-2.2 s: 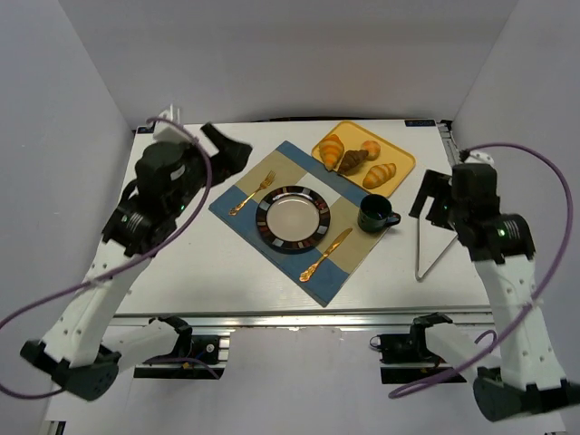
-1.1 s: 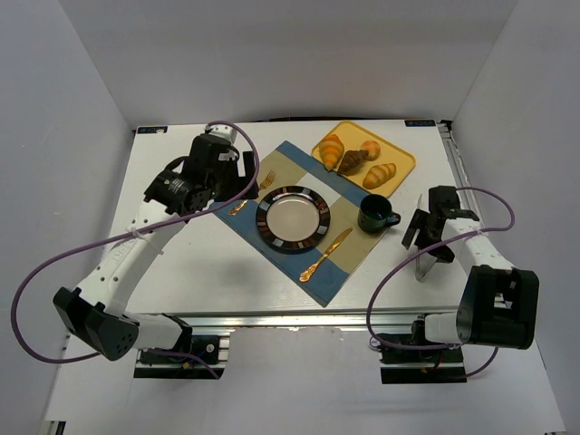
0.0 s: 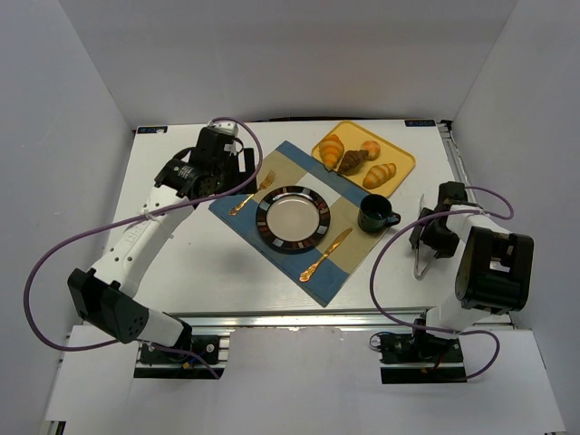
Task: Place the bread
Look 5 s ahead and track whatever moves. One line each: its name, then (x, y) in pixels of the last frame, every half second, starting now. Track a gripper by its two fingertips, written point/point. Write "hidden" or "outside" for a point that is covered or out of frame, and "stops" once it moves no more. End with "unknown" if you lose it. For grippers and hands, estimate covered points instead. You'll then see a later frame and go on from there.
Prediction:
metal tongs: (429, 237) (447, 192) (422, 171) (389, 161) (387, 167) (383, 173) (386, 154) (354, 177) (317, 207) (319, 192) (344, 166)
striped golden bread roll: (380, 175) (380, 175) (380, 175) (380, 175) (379, 175) (378, 174) (378, 151) (339, 175) (305, 208) stops
robot's left gripper: (223, 187)/(254, 185) (221, 187)/(252, 186) (221, 185)/(252, 184) (217, 181)/(249, 180) (214, 181)/(246, 181) (212, 181)/(244, 181) stops
robot's right gripper: (416, 246)/(438, 255) (440, 202)/(456, 209) (410, 156)/(425, 161) (384, 166)/(398, 173) (379, 173)/(393, 181) (380, 178)/(384, 180) (385, 157)/(389, 159) (346, 180)/(350, 181) (312, 219)/(315, 219) (314, 196)/(318, 197) (344, 169)/(357, 175)

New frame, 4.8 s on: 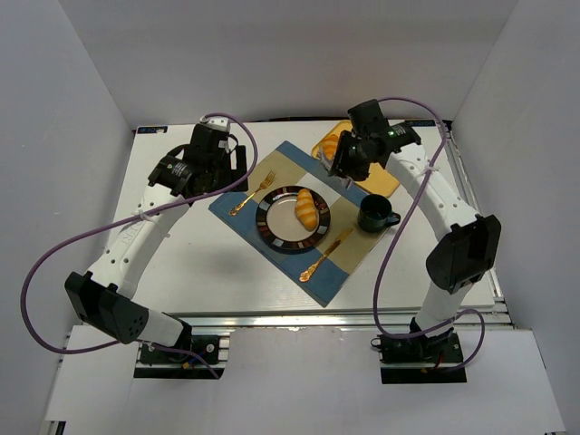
metal tongs: (334, 169) (362, 162) (359, 162) (360, 150) (340, 170) (307, 213) (300, 201) (326, 161) (368, 148) (373, 151) (365, 161)
dark brown croissant: hidden (353, 160) (351, 160) (350, 147) (322, 166) (285, 217) (284, 223) stops
small round bun: hidden hidden hidden (370, 150) hidden (370, 150) hidden hidden (369, 150) (367, 150) (358, 156)
robot's right gripper: (331, 174)/(343, 178) (360, 165)/(374, 173) (354, 164)/(369, 172) (354, 162)/(363, 167) (333, 184)/(343, 186) (307, 223)/(317, 221) (302, 213)/(317, 211) (329, 160)/(345, 162) (370, 152)/(386, 157) (371, 157)/(386, 161) (375, 157)/(382, 159)

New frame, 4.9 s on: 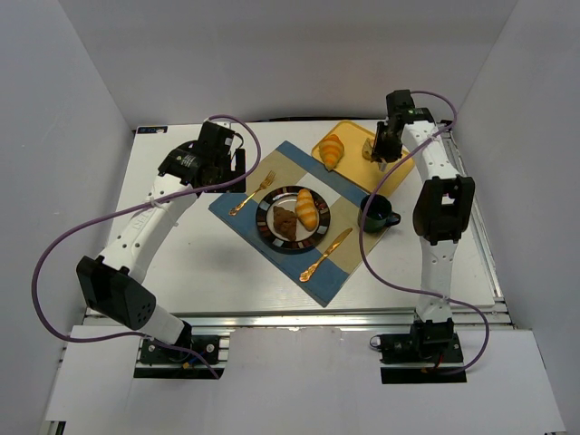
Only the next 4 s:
metal tongs: (376, 154) (327, 184) (300, 200) (297, 200) (352, 177) (415, 216) (421, 237) (421, 239) (424, 240)
small round bun: (371, 150) (313, 178) (285, 194) (284, 198) stops
robot's right gripper: (375, 160)/(381, 162) (336, 172)/(344, 171) (299, 212)/(307, 210) (297, 208)/(312, 205) (322, 187)/(340, 186) (427, 227)/(444, 236) (412, 242)/(430, 252) (423, 208)/(449, 224) (438, 180)/(467, 198)

